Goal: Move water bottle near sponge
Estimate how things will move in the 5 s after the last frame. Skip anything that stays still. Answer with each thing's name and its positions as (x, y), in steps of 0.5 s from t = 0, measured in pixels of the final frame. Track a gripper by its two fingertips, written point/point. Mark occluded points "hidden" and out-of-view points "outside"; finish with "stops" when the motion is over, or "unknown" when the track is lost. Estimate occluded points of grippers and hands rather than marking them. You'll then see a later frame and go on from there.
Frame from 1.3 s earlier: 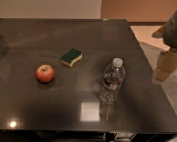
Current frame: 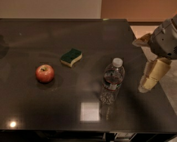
clear plastic water bottle: (112, 82) (112, 82) (112, 82) (112, 82) (111, 81) (107, 72) (103, 63) (94, 54) (89, 51) (84, 51) (80, 50)
robot gripper: (133, 43)/(142, 91) (120, 50)/(132, 100) (112, 56)/(124, 105) (108, 66)/(113, 93) (108, 68)/(110, 87) (105, 59)/(106, 76) (101, 51)/(102, 66) (93, 43)/(93, 57) (87, 41)/(87, 54) (82, 41)/(81, 54) (78, 40)/(77, 52)

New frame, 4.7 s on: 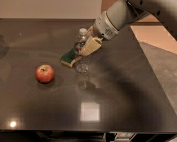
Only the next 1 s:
clear plastic water bottle: (82, 51) (80, 50) (79, 49)

